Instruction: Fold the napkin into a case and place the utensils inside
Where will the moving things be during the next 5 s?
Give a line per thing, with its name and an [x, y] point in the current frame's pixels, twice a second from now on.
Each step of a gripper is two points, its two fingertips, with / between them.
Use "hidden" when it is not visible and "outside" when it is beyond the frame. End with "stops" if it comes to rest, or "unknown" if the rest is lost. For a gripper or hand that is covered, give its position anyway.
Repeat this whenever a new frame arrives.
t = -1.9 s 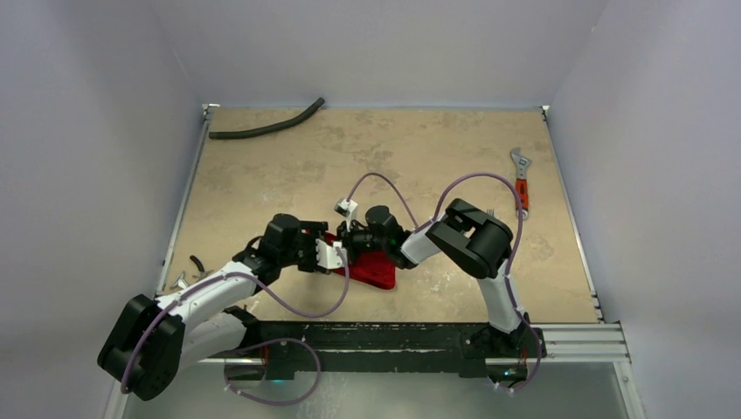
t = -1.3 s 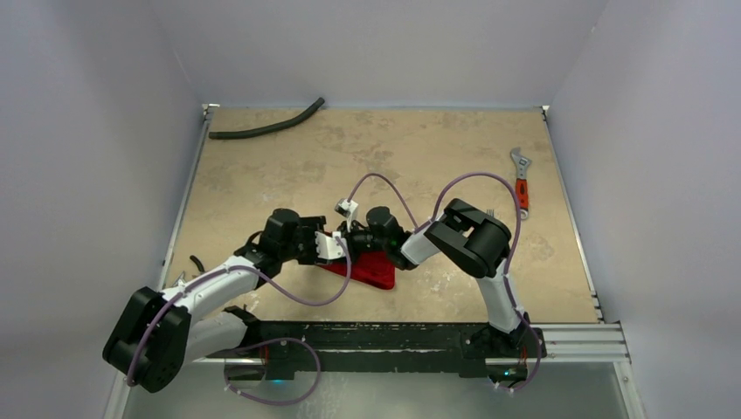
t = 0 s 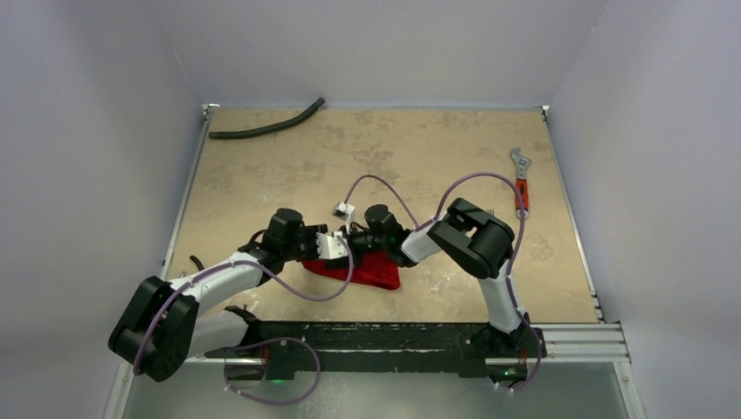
robot's left gripper: [320, 232]/[321, 244] [318, 234]/[320, 245] [315, 240]/[318, 248] [316, 240]/[316, 241] [318, 240]/[319, 242] [319, 244]/[320, 245] [318, 248]/[318, 250] [318, 227]/[321, 247] [313, 228]/[320, 261] [310, 233]/[317, 253] [309, 226]/[318, 250]

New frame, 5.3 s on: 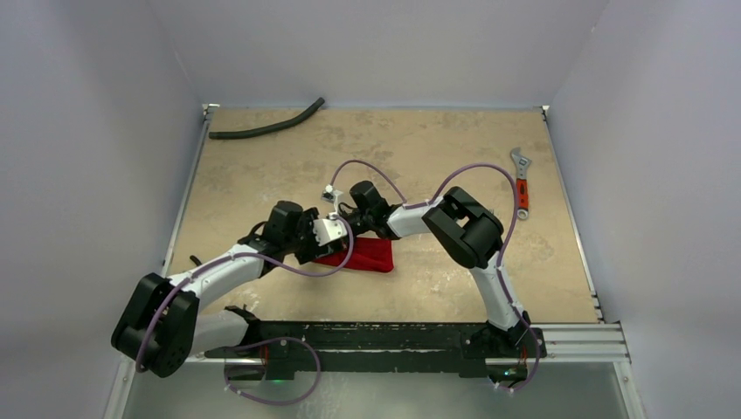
robot's left gripper: [309, 225]/[318, 247] [310, 224]/[316, 241] [313, 228]/[318, 244] [314, 235]/[315, 241] [319, 236]/[320, 243] [300, 215]/[313, 246] [297, 201]/[313, 222] [305, 233]/[312, 245] [307, 234]/[311, 241] stops

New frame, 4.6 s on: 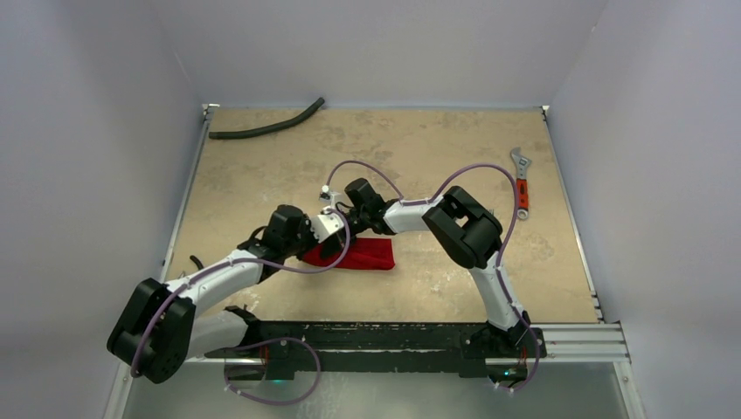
robot's left gripper: [311, 236]/[312, 237] [312, 234]/[313, 235] [312, 244]/[313, 246] [312, 240]/[312, 241] [314, 240]/[314, 242] [314, 246]/[314, 247] [313, 247]/[313, 248] [315, 250]/[314, 252] [316, 255]/[315, 256] stops
robot's right gripper: [322, 256]/[322, 256] [323, 256]/[323, 256] [322, 254]/[322, 254] [320, 252]/[320, 252] [319, 253]/[319, 253] [318, 253]/[318, 253] [317, 253]/[320, 252] [329, 247]/[333, 244] [362, 246]/[368, 235] [368, 272]/[373, 257] [376, 270]/[378, 262]

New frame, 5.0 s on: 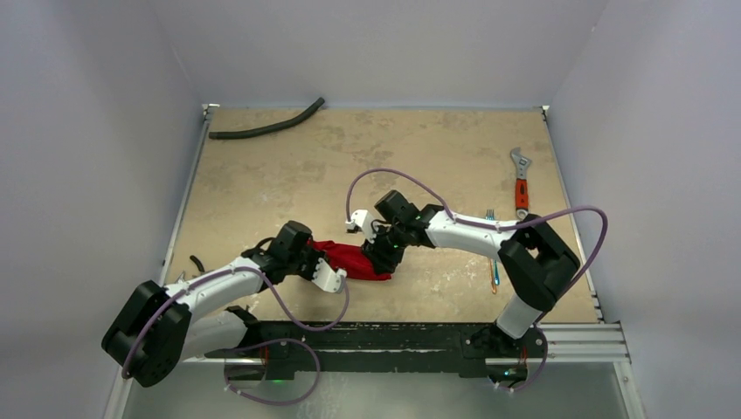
robot's right gripper: [375, 271]/[379, 261] [370, 251]/[370, 251] [371, 249]/[371, 249] [371, 228]/[375, 222] [369, 265]/[369, 265] [358, 272]/[359, 265] [353, 269]/[357, 259] [352, 263]/[352, 263] [349, 255]/[349, 255] stops

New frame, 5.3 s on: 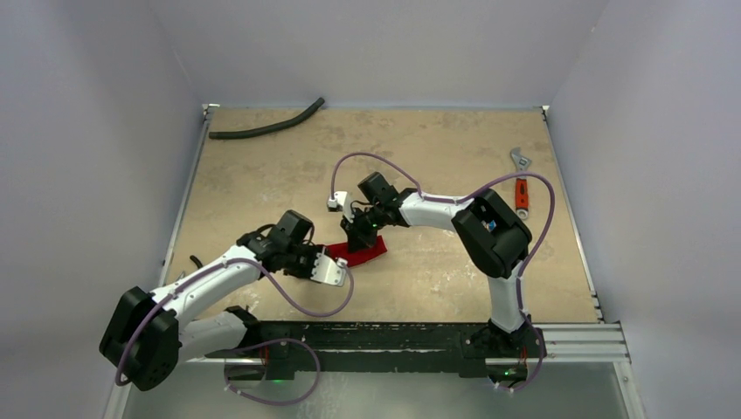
robot's left gripper: [313, 258]/[310, 269] [331, 241]/[330, 250] [333, 248]/[332, 255] [324, 241]/[323, 247] [340, 241]/[340, 247] [337, 256]/[335, 261] [334, 254]/[333, 257] stops
robot's right gripper: [348, 251]/[348, 251] [348, 251]/[348, 251] [348, 254]/[348, 254] [348, 255]/[348, 255] [348, 257]/[348, 257] [348, 260]/[348, 259] [361, 232]/[369, 219] [361, 245]/[361, 245] [359, 251]/[359, 251] [357, 240]/[357, 240] [363, 238]/[363, 238]

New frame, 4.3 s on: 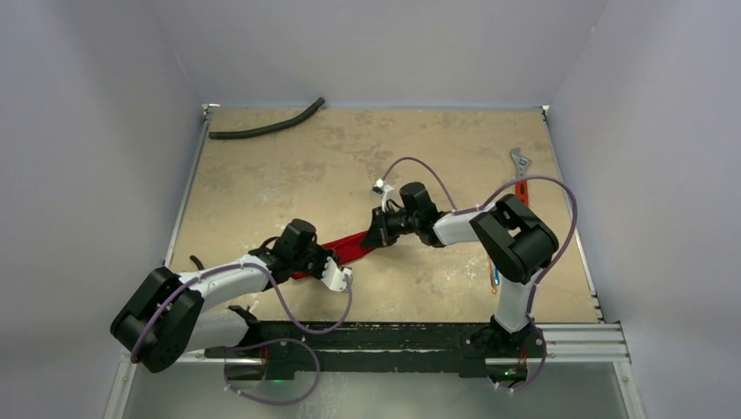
red cloth napkin: [339, 252] [339, 251] [339, 250] [339, 248] [339, 245] [336, 246] [333, 248] [333, 248] [339, 241] [344, 233] [349, 226]
robot's left gripper: [332, 252]/[331, 255] [330, 253]/[330, 255] [330, 253]/[330, 255] [331, 249]/[329, 255] [318, 229]/[319, 242] [295, 261]/[287, 281] [300, 252]/[292, 272] [309, 257]/[298, 273] [309, 262]/[308, 263] [324, 226]/[324, 228] [328, 228]/[328, 230]
robot's right gripper: [360, 244]/[360, 244] [360, 242]/[360, 242] [361, 231]/[361, 231] [360, 235]/[360, 235] [363, 228]/[363, 228] [364, 227]/[364, 227] [364, 227]/[364, 227] [364, 227]/[364, 227] [364, 227]/[364, 227] [360, 194]/[378, 180] [370, 208]/[373, 175]

